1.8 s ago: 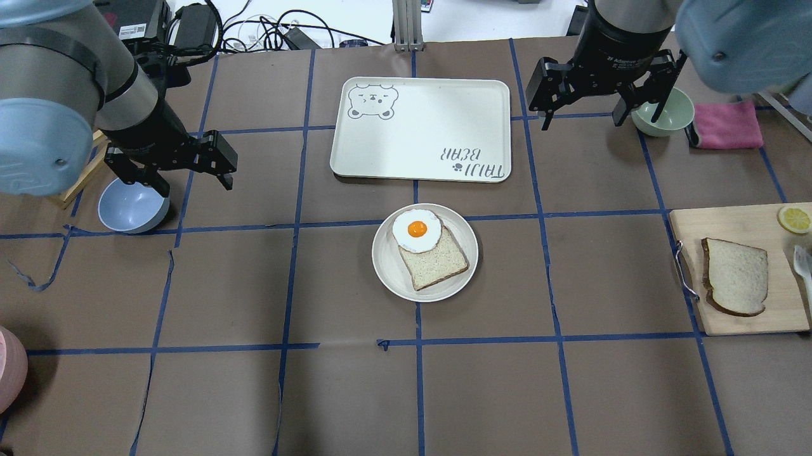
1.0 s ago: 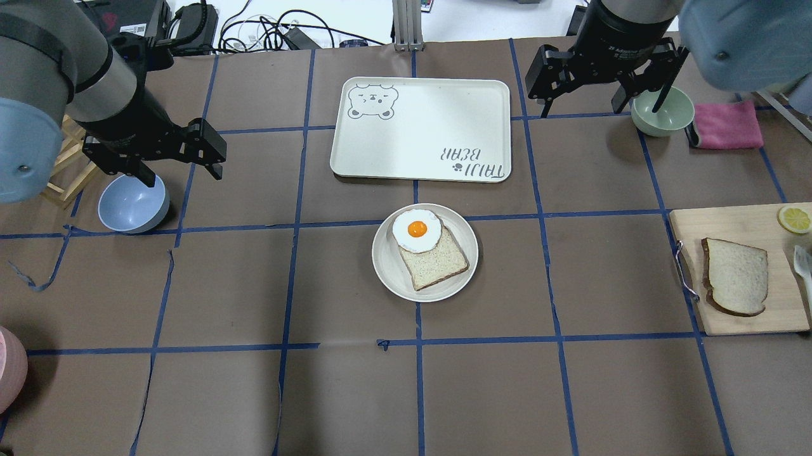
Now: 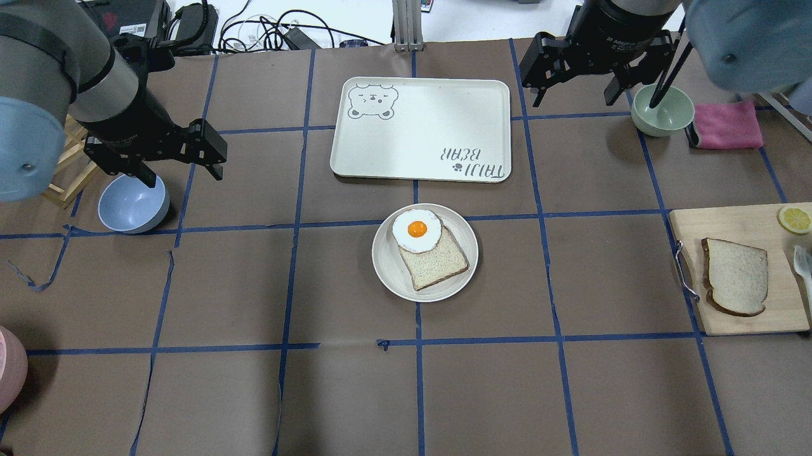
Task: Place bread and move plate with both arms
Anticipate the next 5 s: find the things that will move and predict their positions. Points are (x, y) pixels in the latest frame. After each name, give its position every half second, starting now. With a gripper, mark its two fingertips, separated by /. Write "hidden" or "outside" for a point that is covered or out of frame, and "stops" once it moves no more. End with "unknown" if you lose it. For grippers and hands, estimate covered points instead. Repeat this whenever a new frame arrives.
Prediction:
dark-crusted bread slice: (736, 276) (736, 276) (736, 276) (736, 276) (736, 276) (736, 276) (736, 276) (738, 277) (742, 278) (742, 276) (721, 262)
robot's left gripper: (156, 183)/(217, 175) (153, 179)/(215, 171) (153, 164)/(215, 157) (163, 163)/(224, 156) stops
robot's right gripper: (537, 99)/(605, 98) (541, 107)/(609, 106) (562, 112)/(632, 107) (583, 115)/(652, 108) (664, 186)/(718, 184) (693, 246)/(734, 246) (704, 266)/(737, 268) (702, 270)/(732, 272) (710, 273)/(726, 274) (721, 272)/(725, 272) (731, 259)/(733, 259)

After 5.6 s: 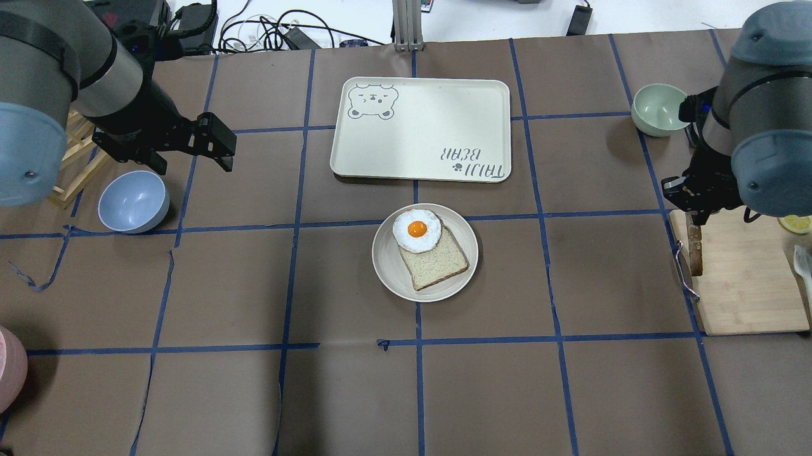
dark-crusted bread slice: (695, 244) (553, 226) (470, 218) (446, 226) (434, 241) (412, 248) stops
robot's left gripper: (167, 170)/(228, 166) (167, 170)/(228, 166) (168, 173)/(228, 169) (168, 174)/(229, 170) (169, 177)/(229, 173) (168, 176)/(228, 172) (170, 178)/(229, 174) (212, 187)/(265, 179) (282, 195)/(327, 191) (321, 210)/(351, 211) (344, 218)/(376, 220)
robot's right gripper: (697, 220)/(697, 220) (563, 209)/(564, 209) (445, 189)/(445, 189) (444, 194)/(444, 194) (428, 223)/(428, 223) (387, 226)/(415, 226) (456, 175)/(513, 175) (533, 139)/(602, 142) (547, 116)/(616, 117) stops

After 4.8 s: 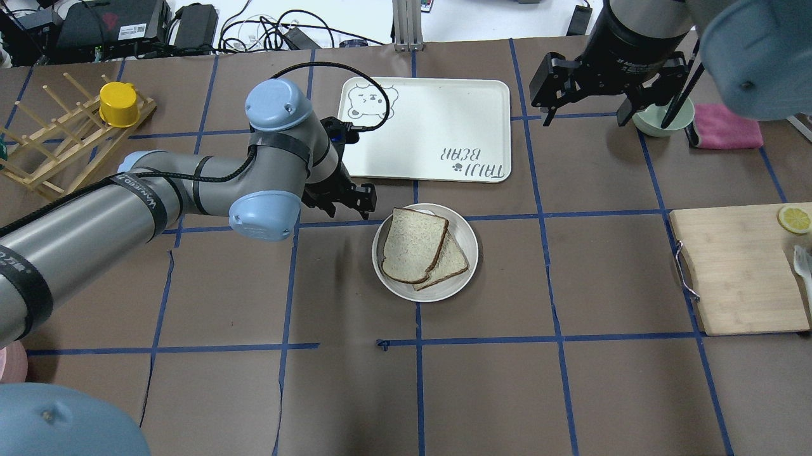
dark-crusted bread slice: (414, 246) (414, 246) (413, 245) (411, 244) (412, 238) (412, 215) (412, 191) (410, 159) (409, 121) (418, 110) (424, 120)
round white plate: (425, 252) (425, 252) (424, 252) (422, 251) (422, 247) (422, 223) (421, 200) (419, 167) (418, 129) (428, 116) (434, 124)
pale square bread slice: (433, 257) (433, 257) (432, 257) (431, 257) (430, 252) (430, 228) (430, 205) (428, 173) (426, 134) (436, 121) (440, 128)
robot's left gripper: (334, 214)/(364, 215) (351, 223)/(383, 227) (353, 233)/(384, 237) (360, 243)/(379, 245) (374, 236)/(378, 236) (377, 222)/(379, 222) (371, 196)/(373, 196) (368, 158)/(370, 158) (368, 120)/(370, 120) (382, 109)/(383, 109) (387, 117)/(391, 116)
robot's right gripper: (548, 119)/(617, 119) (548, 118)/(617, 119) (546, 118)/(614, 119) (546, 119)/(615, 120) (547, 120)/(616, 121) (547, 120)/(616, 121) (557, 114)/(627, 115) stops

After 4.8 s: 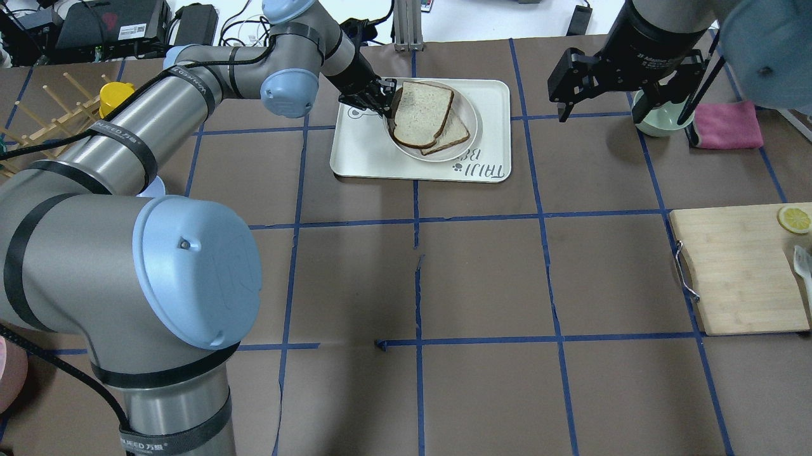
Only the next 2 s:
robot's left gripper: (385, 114)/(388, 113) (378, 114)/(399, 110) (331, 94)/(369, 82) (258, 91)/(304, 81) (210, 135)/(265, 128)

